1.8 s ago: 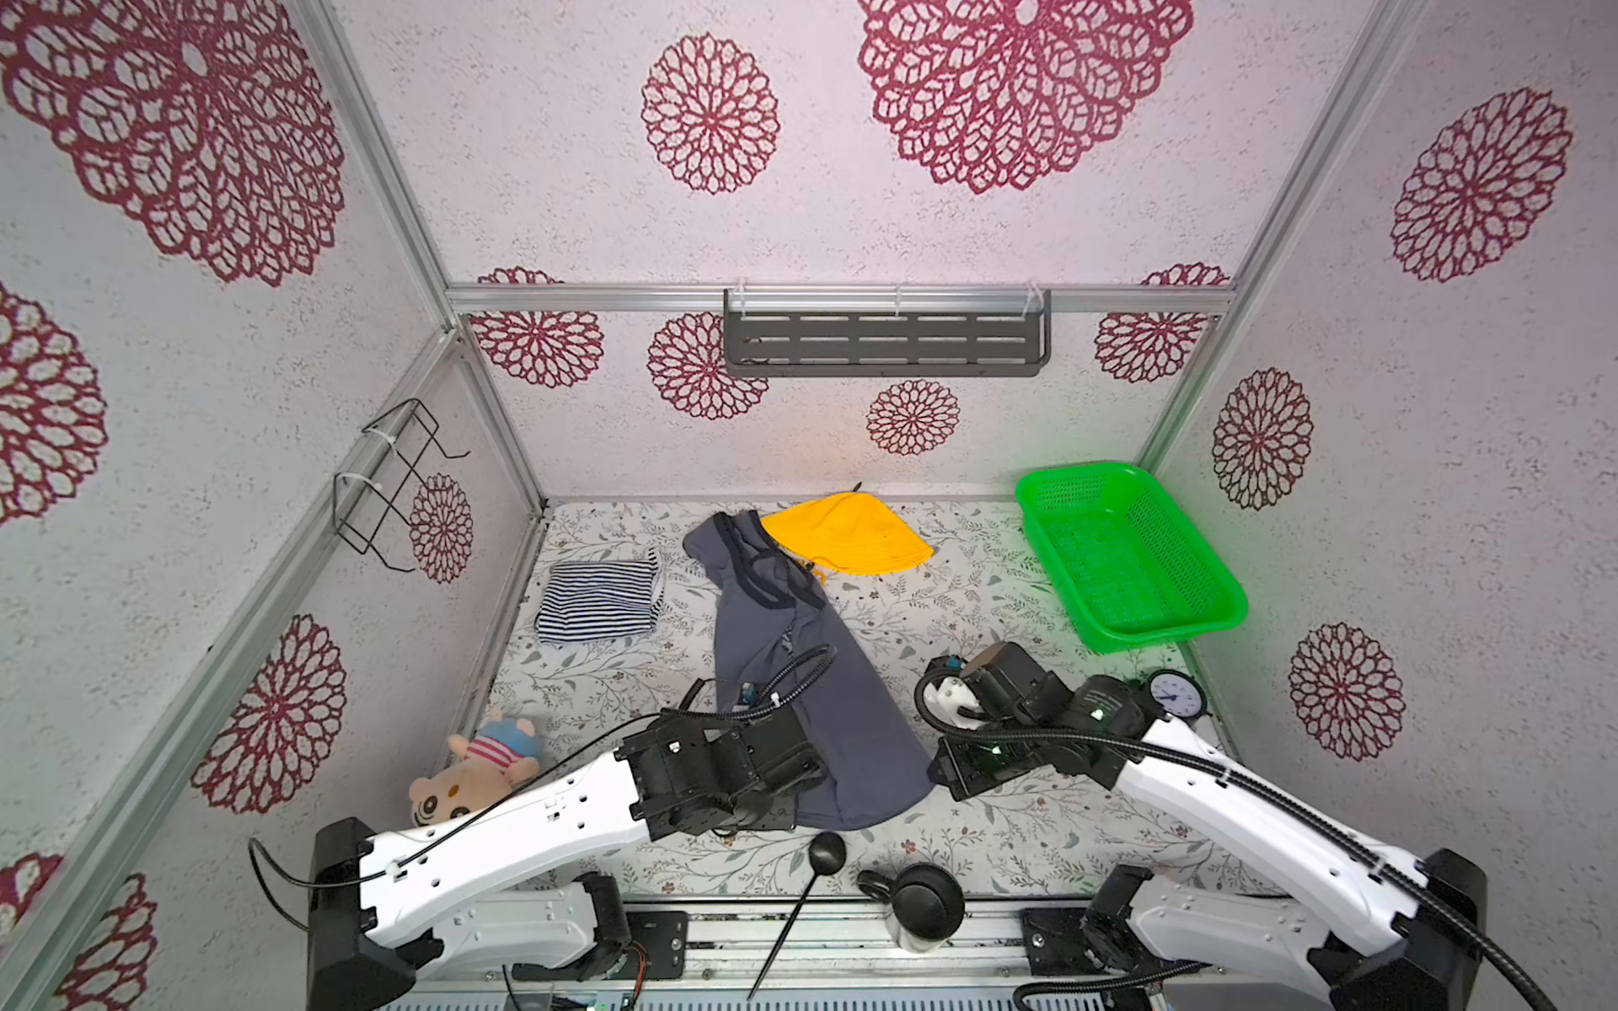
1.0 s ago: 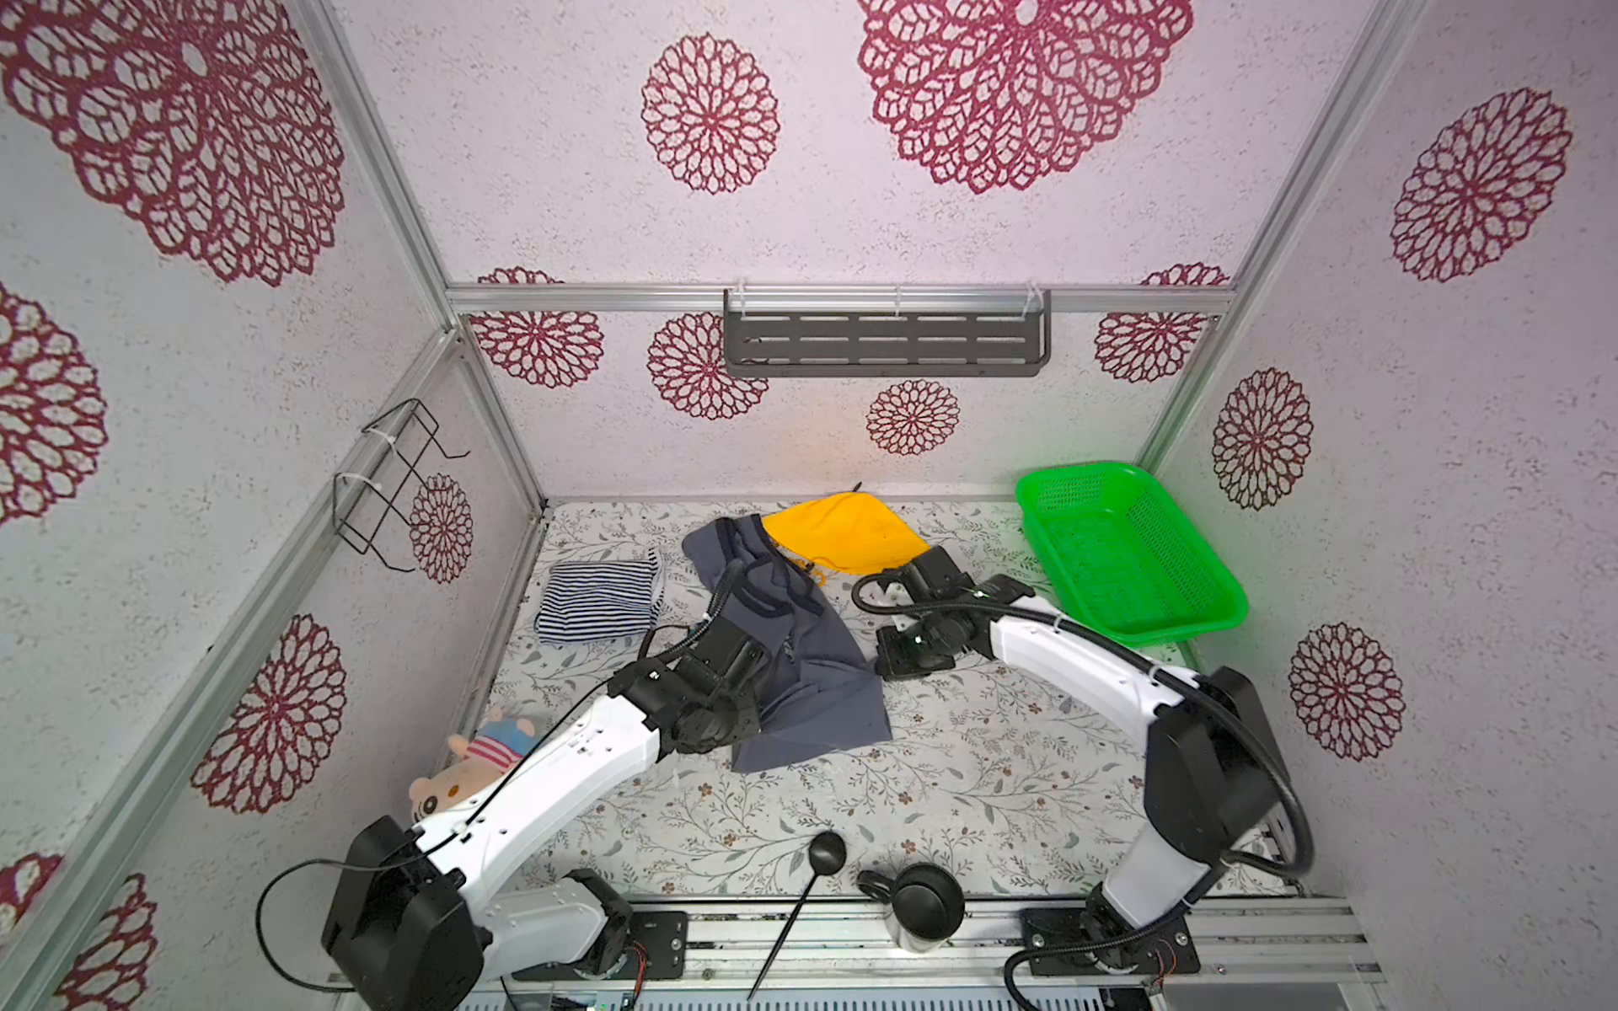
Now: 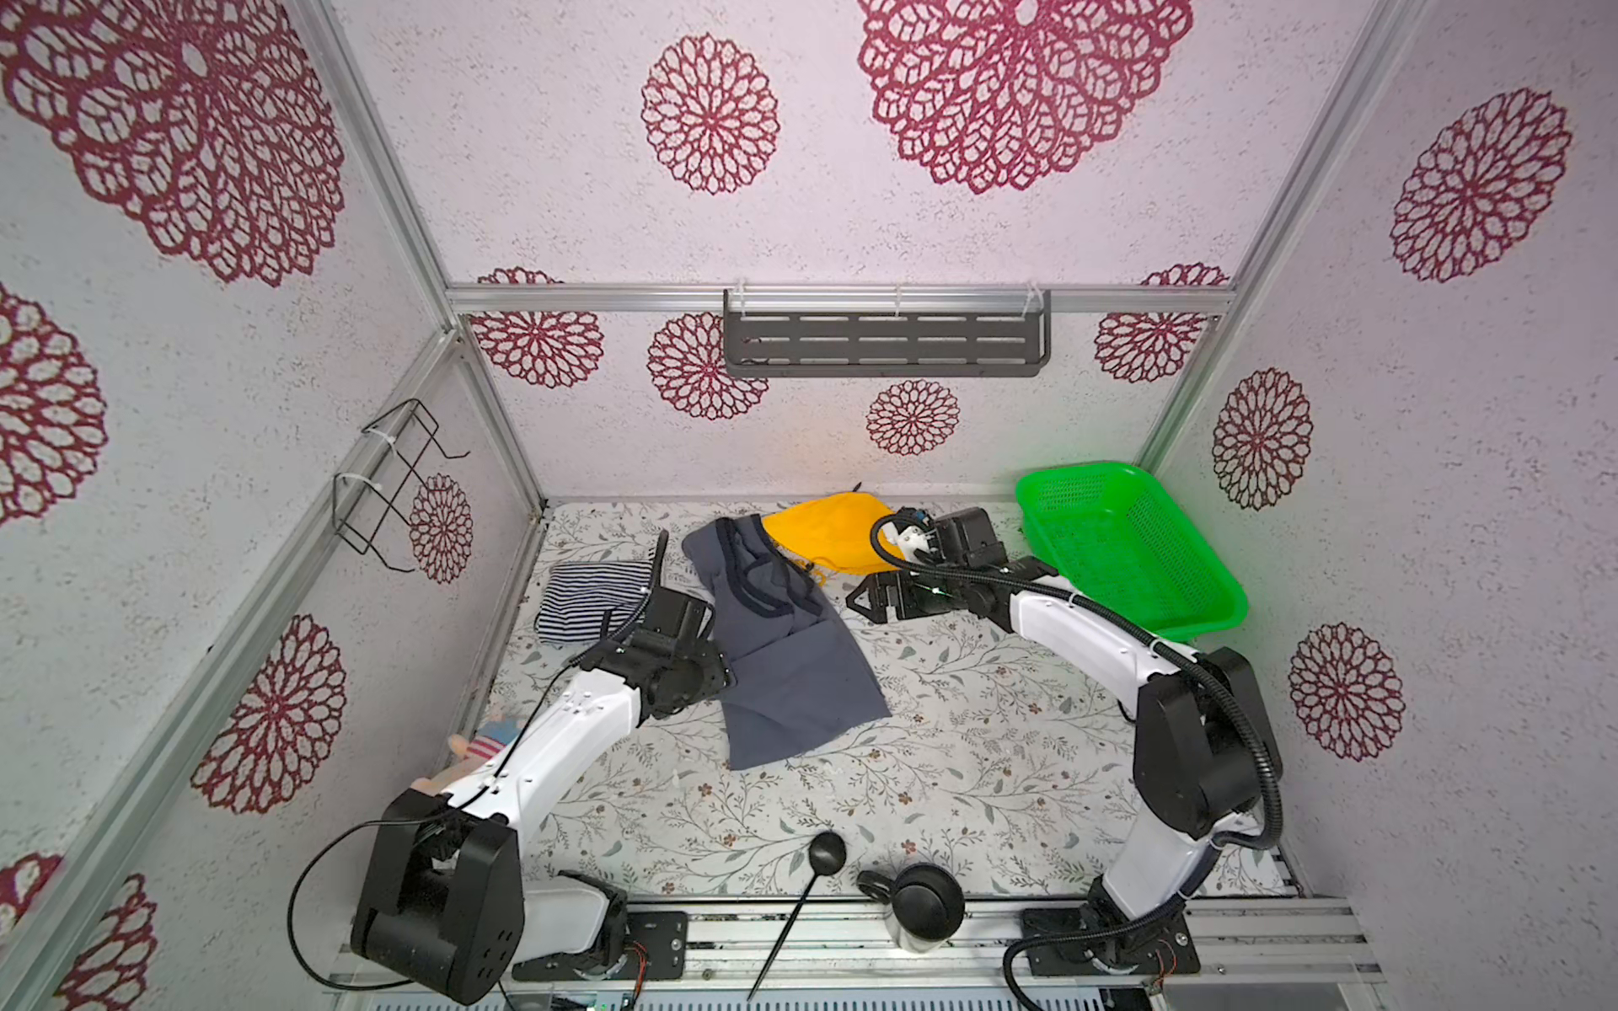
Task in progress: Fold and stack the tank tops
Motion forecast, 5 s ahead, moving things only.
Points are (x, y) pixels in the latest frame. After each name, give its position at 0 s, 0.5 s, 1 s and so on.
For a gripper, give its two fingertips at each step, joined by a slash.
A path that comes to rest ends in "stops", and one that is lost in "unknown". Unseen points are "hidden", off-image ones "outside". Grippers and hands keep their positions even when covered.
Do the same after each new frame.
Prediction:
grey-blue tank top: (786, 645) (786, 645) (785, 645) (781, 642) (777, 636) (776, 634) (776, 634) (784, 642) (799, 675) stops
left gripper: (728, 677)/(713, 695) (733, 681)/(719, 695) (735, 673)/(722, 686) (731, 648)/(717, 662) (730, 625)/(713, 641) (758, 703)/(737, 719) (776, 736)/(761, 751) (761, 758)/(748, 771) (761, 784)/(746, 796) stops
right gripper: (847, 599)/(867, 619) (831, 620)/(847, 633) (823, 631)/(835, 641) (824, 616)/(835, 627) (825, 602)/(836, 619) (845, 657)/(859, 677) (862, 693)/(875, 708) (882, 718)/(892, 730) (898, 743)/(908, 753) (886, 734)/(899, 747) (873, 749)/(885, 763)

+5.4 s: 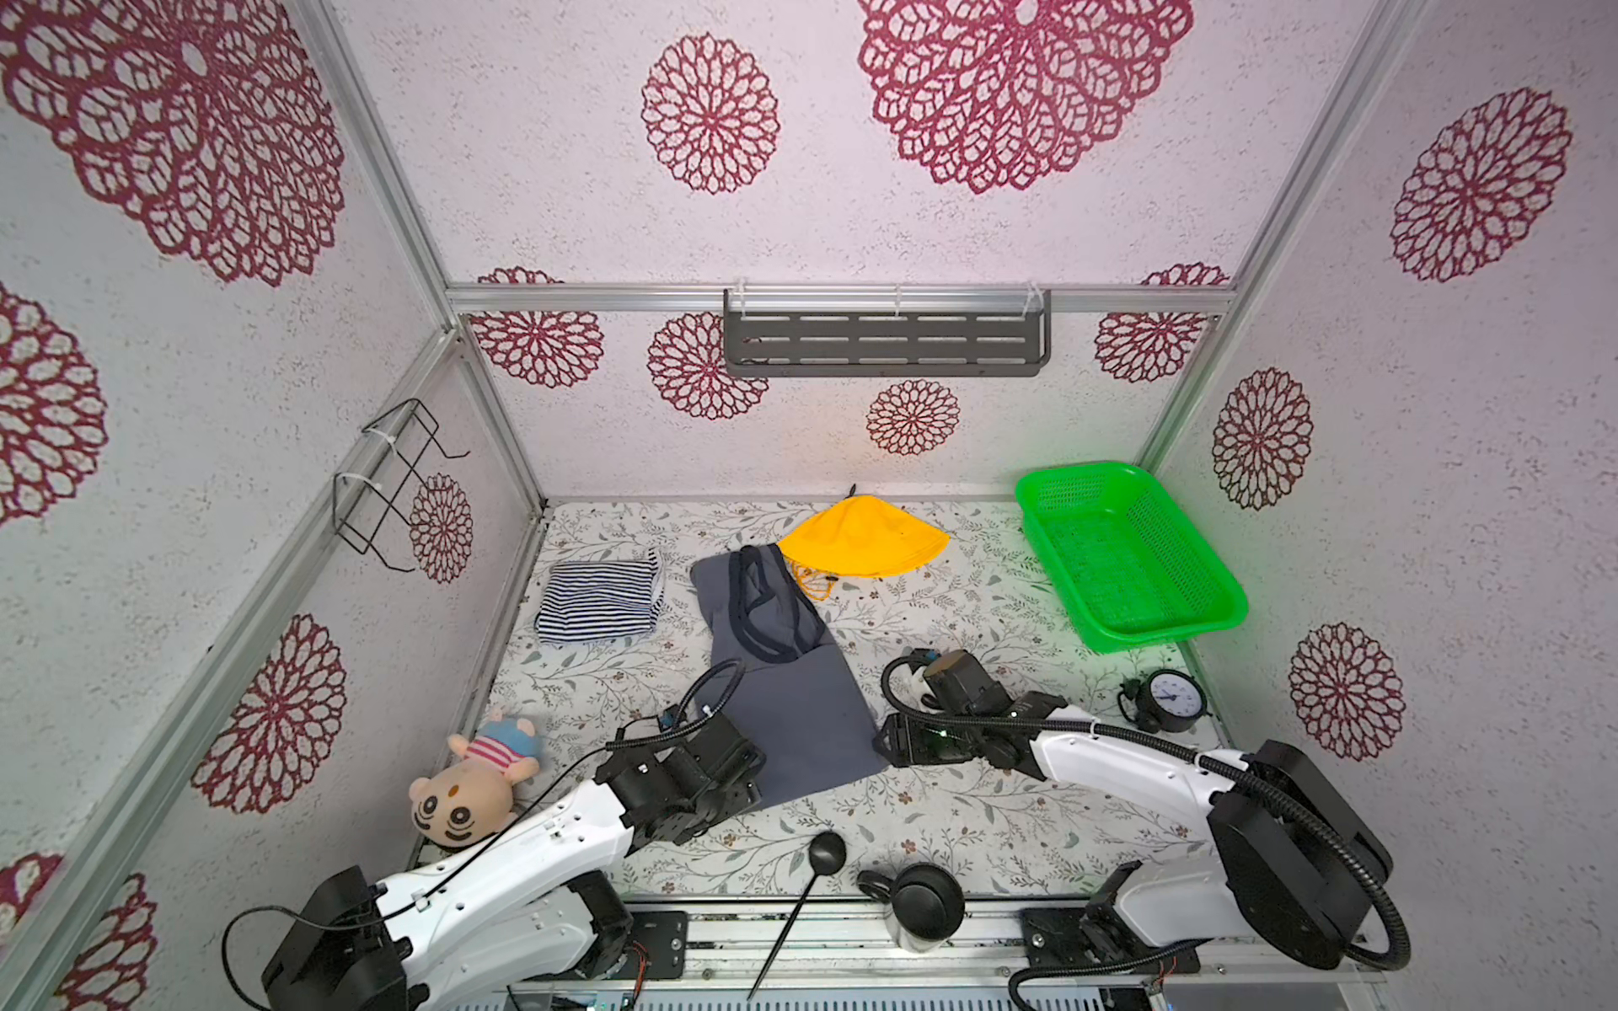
grey-blue tank top: (786, 680) (786, 680) (786, 680) (771, 644) (758, 625) (754, 612) (753, 609) (754, 611) (763, 626) (779, 655) (779, 655)
left gripper: (756, 796)/(741, 809) (754, 796)/(741, 809) (753, 794)/(743, 804) (739, 726)/(728, 736) (707, 640)/(697, 650) (694, 579)/(686, 589) (717, 572)/(704, 585) (742, 585)/(725, 601) (753, 626)/(734, 641) (761, 637)/(736, 655) (726, 667)/(708, 685)
right gripper: (875, 743)/(887, 761) (873, 747)/(884, 762) (875, 751)/(882, 761) (852, 687)/(859, 700) (833, 606)/(838, 619) (819, 567)/(824, 579) (809, 571)/(819, 588) (803, 591)/(818, 610) (810, 632)/(823, 648) (819, 629)/(839, 650) (827, 614)/(842, 629)

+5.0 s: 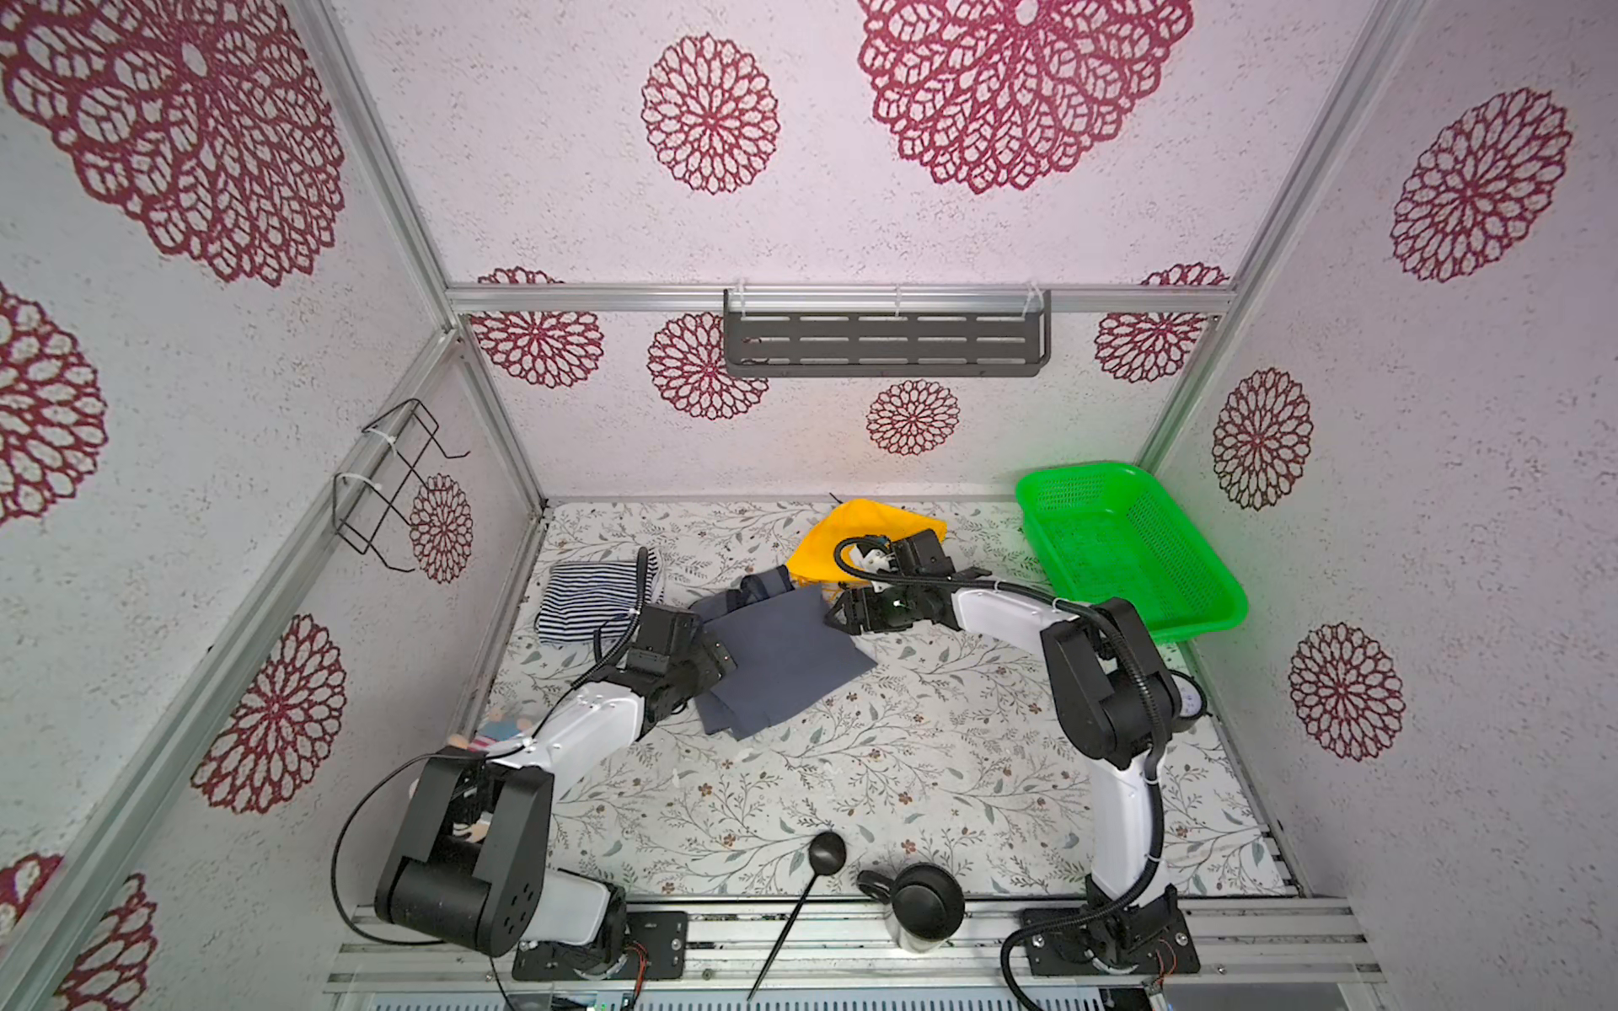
grey-blue tank top: (779, 655) (779, 653) (779, 649) (776, 637) (756, 599) (662, 579) (626, 586) (606, 596) stops
left gripper: (726, 667)/(708, 685) (744, 649)/(729, 665) (750, 638)/(739, 652) (751, 614)/(743, 624) (746, 551)/(736, 559) (670, 523)/(660, 533) (614, 532)/(604, 544) (599, 534)/(586, 552) (628, 582)/(606, 594) (649, 626)/(618, 631) (628, 630)/(597, 631)
right gripper: (827, 614)/(842, 629) (818, 625)/(835, 637) (811, 629)/(827, 638) (806, 627)/(822, 634) (827, 591)/(844, 607) (885, 607)/(905, 627) (917, 637)/(939, 661) (952, 650)/(974, 679) (998, 640)/(1008, 675) (1022, 647)/(1023, 682) (1028, 656)/(1027, 692)

